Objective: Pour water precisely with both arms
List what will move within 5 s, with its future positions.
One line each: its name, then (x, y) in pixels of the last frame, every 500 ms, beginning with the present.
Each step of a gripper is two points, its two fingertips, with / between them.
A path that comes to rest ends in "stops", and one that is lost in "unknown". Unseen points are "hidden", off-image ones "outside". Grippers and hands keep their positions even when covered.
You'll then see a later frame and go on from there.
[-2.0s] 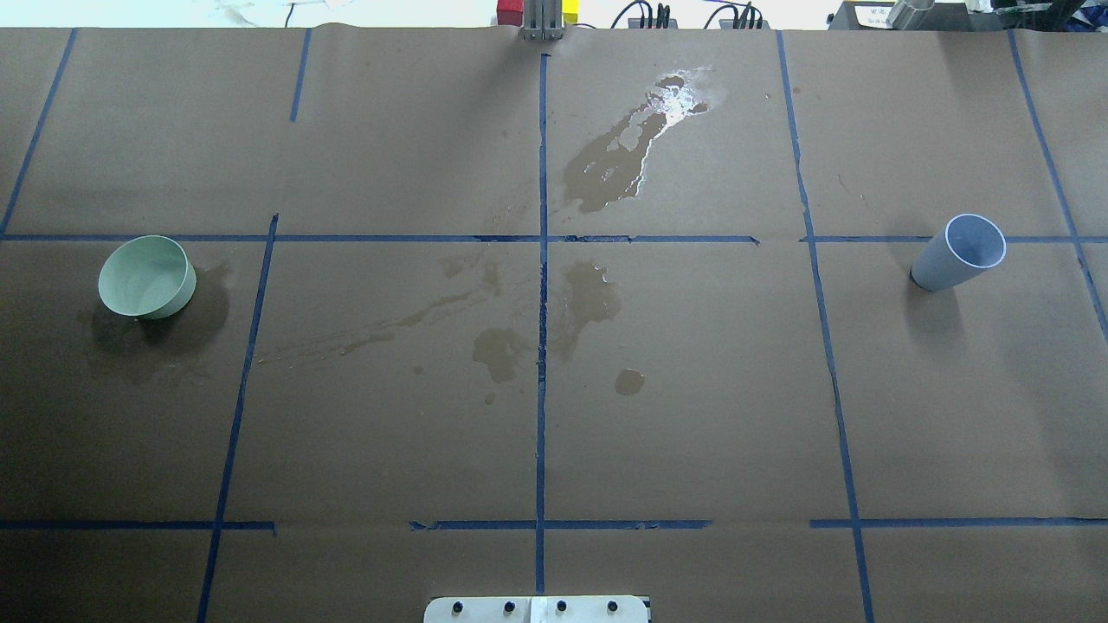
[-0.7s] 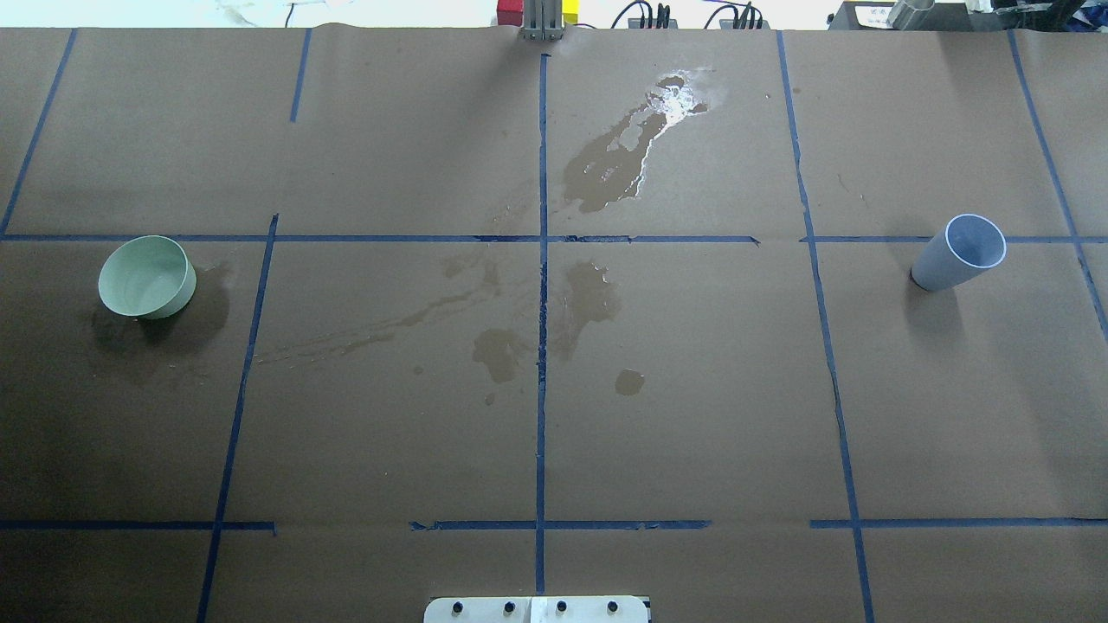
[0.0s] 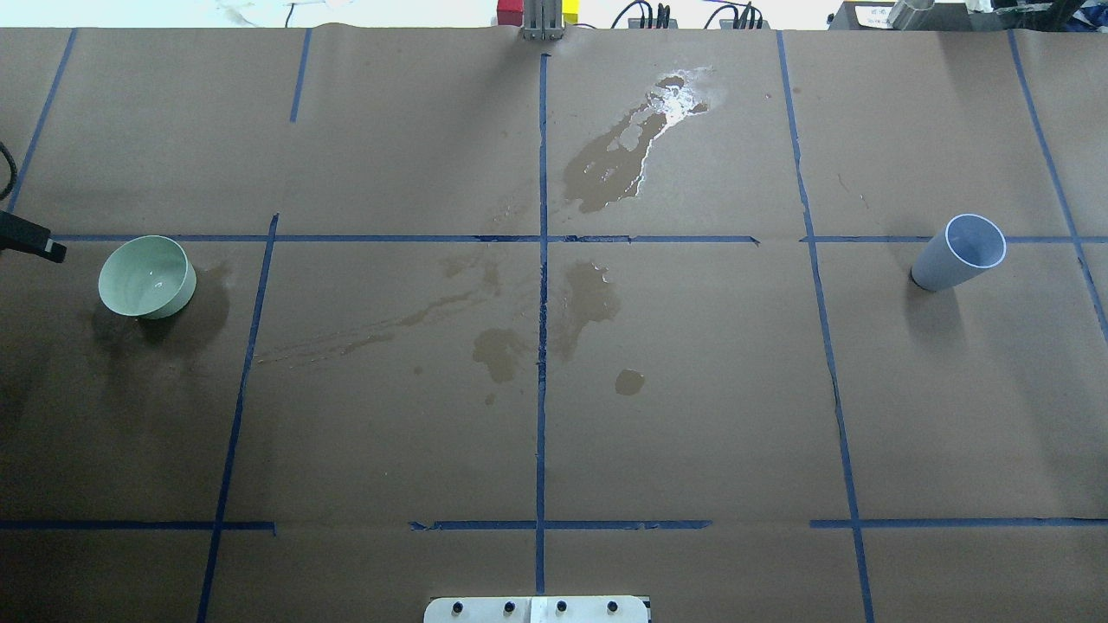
pale green bowl: (147, 277) (150, 276) (154, 276) (172, 268) (223, 240) (307, 217) (443, 223) (518, 266) (542, 280) stops
robot's left gripper: outside/(53, 255) (65, 287)/(122, 284) (92, 294)/(137, 291) (131, 290)/(135, 290) (203, 242)/(205, 242) (340, 229)/(342, 228) (450, 259)/(451, 259) (501, 290)/(503, 290) (484, 291)/(519, 283) (400, 269)/(463, 259) (332, 265)/(395, 262)

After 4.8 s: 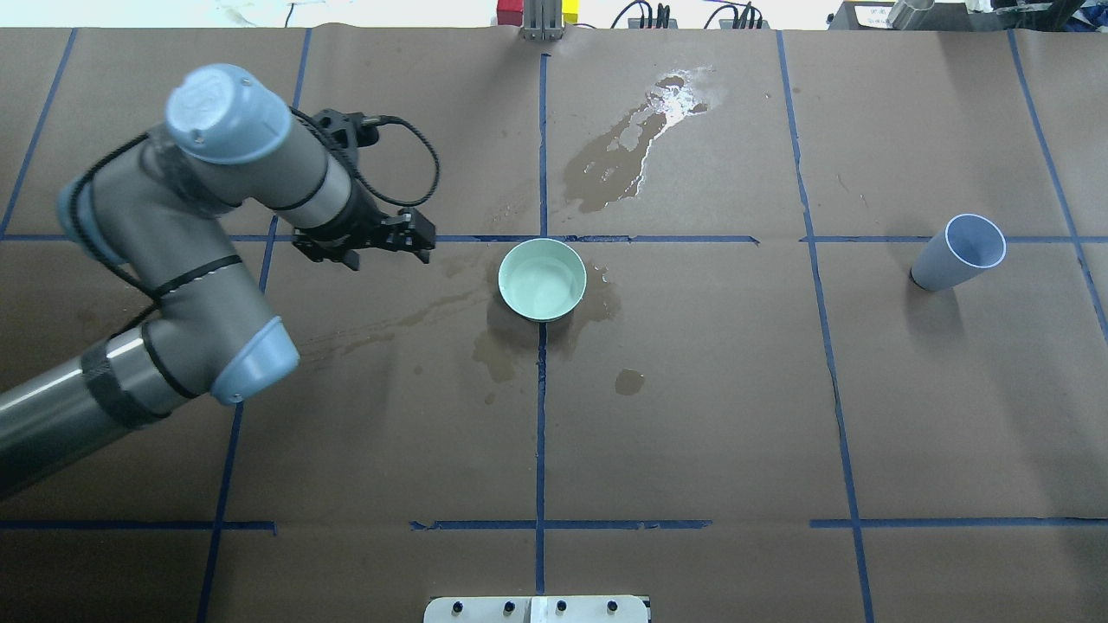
robot's right gripper: outside (1104, 248)/outside (1018, 274)/(1083, 267) (969, 302)/(1033, 294) (938, 320)/(1002, 312) (917, 313)/(979, 307) (919, 302)/(981, 294) (927, 272)/(990, 265) (918, 258)/(981, 253) (918, 259)/(981, 253) (912, 253)/(968, 249)

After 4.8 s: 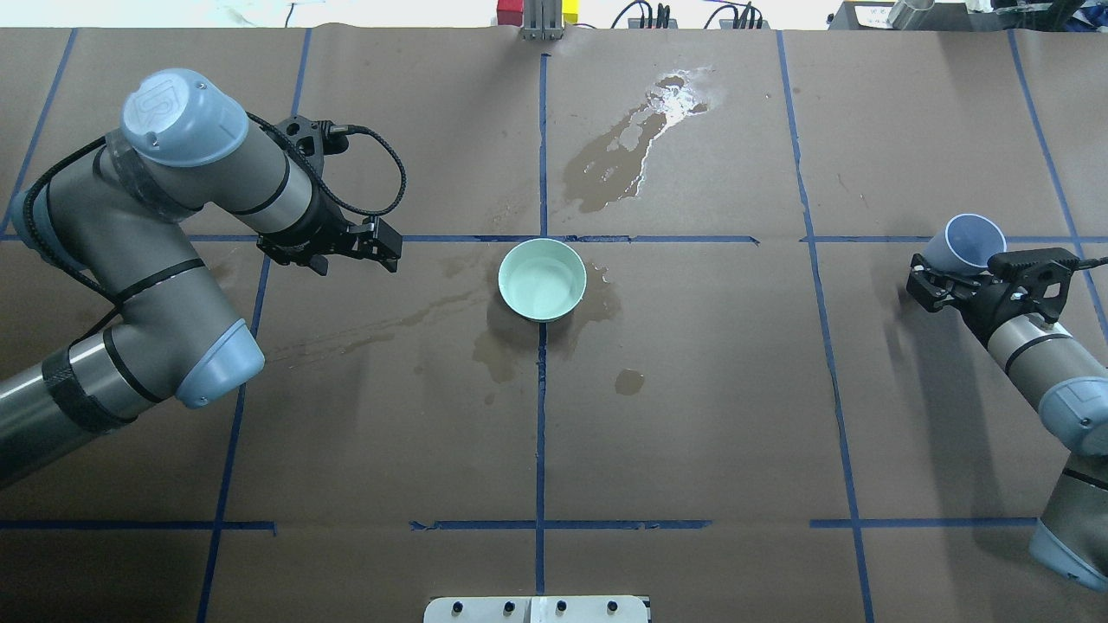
light blue cup: (959, 253) (939, 229) (919, 206) (876, 176) (786, 160) (702, 179) (656, 201) (628, 219) (617, 235) stops
robot's right gripper: (914, 257)/(975, 251) (911, 248)/(962, 243) (898, 223)/(953, 208) (835, 190)/(890, 167) (754, 174)/(807, 150) (676, 198)/(729, 173) (631, 222)/(679, 197) (615, 236)/(658, 210) (614, 250)/(650, 221) (615, 249)/(642, 218) (616, 247)/(639, 214)

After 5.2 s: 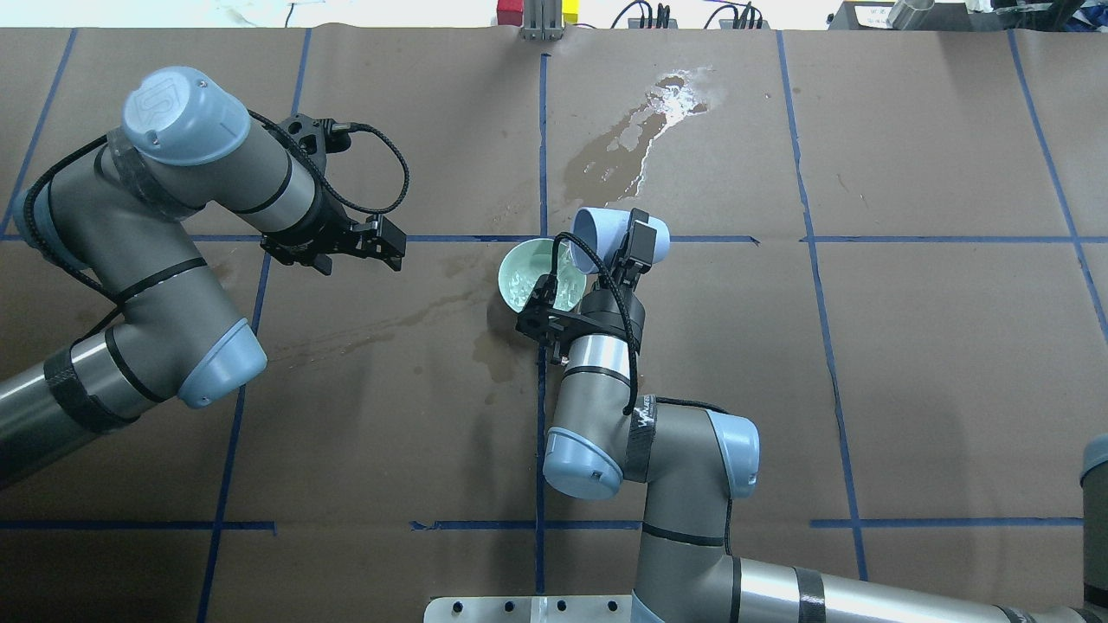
light blue cup: (620, 239) (621, 239) (614, 235) (611, 234) (611, 234) (607, 232) (601, 230) (590, 215) (613, 201) (728, 205) (815, 215)
robot's right gripper: (616, 247)/(639, 213) (619, 247)/(640, 213) (609, 243)/(631, 209) (608, 242)/(630, 208) (607, 242)/(630, 208) (606, 241)/(629, 207) (595, 237)/(625, 205) (571, 226)/(620, 202) (589, 217)/(646, 206) (689, 218)/(746, 211) (813, 235)/(868, 228)

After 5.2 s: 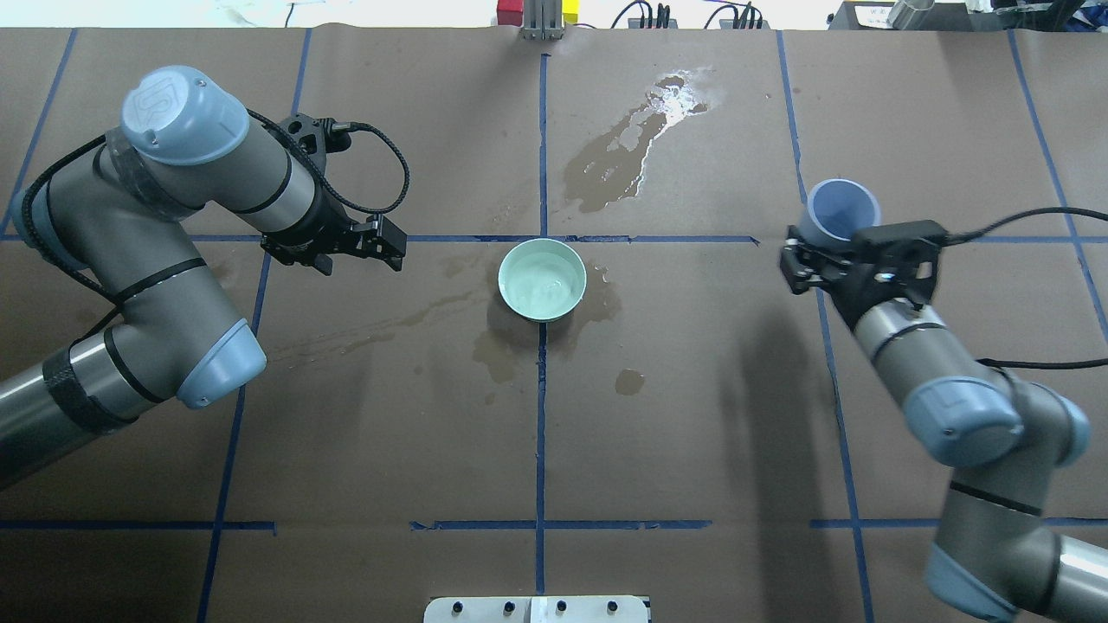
light blue cup: (838, 218) (902, 237) (966, 256) (966, 258) stops
robot's left gripper: (332, 269)/(396, 265) (332, 268)/(396, 264) (332, 268)/(396, 264) (332, 268)/(395, 264) (332, 268)/(395, 264) (332, 268)/(396, 264) (332, 268)/(396, 264) (333, 267)/(397, 263) (337, 267)/(401, 262) (352, 269)/(417, 259) (382, 276)/(446, 265)
robot's right gripper: (842, 243)/(896, 237) (895, 261)/(946, 254) (921, 261)/(972, 254) (923, 263)/(974, 256) (920, 264)/(975, 256) (919, 267)/(981, 258) (925, 275)/(985, 267) (934, 303)/(989, 295) (1001, 343)/(1052, 331) (1058, 330)/outside outside

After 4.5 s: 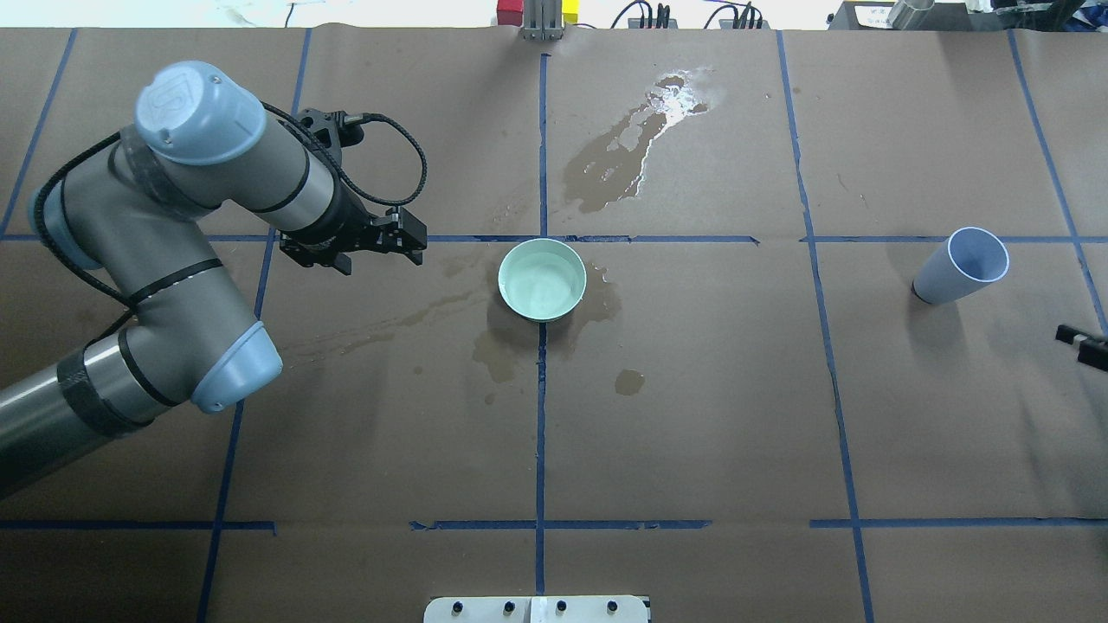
pale green bowl: (542, 280) (542, 280) (542, 280) (542, 280) (542, 280) (542, 280) (544, 280) (547, 284) (507, 237) (350, 198) (177, 180)
robot's left gripper: (352, 269)/(417, 259) (382, 276)/(446, 265) (399, 271)/(464, 259) (414, 269)/(478, 255) (443, 275)/(505, 260) (466, 293)/(523, 278) (494, 302)/(524, 293) (508, 295)/(510, 295) (468, 255)/(470, 254) (328, 211)/(330, 211) (150, 193)/(152, 192)
robot's right gripper: (1058, 330)/outside outside outside outside outside stops

